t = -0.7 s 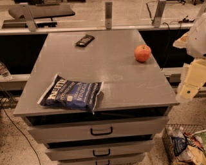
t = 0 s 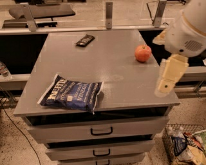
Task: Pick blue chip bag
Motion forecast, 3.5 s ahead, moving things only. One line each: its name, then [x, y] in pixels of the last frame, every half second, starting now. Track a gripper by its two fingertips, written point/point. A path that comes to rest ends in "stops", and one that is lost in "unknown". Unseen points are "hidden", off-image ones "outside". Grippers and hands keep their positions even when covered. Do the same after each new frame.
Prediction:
blue chip bag: [72, 94] [72, 94] [72, 94] [72, 94] [72, 94] [72, 94] [67, 94] [62, 82]
robot gripper: [160, 95]/[154, 42] [145, 95]/[140, 45] [129, 95]/[126, 49] [112, 99]/[110, 57] [92, 108]/[93, 67] [75, 111]/[79, 76] [67, 105]/[72, 85] [62, 88]/[66, 76]

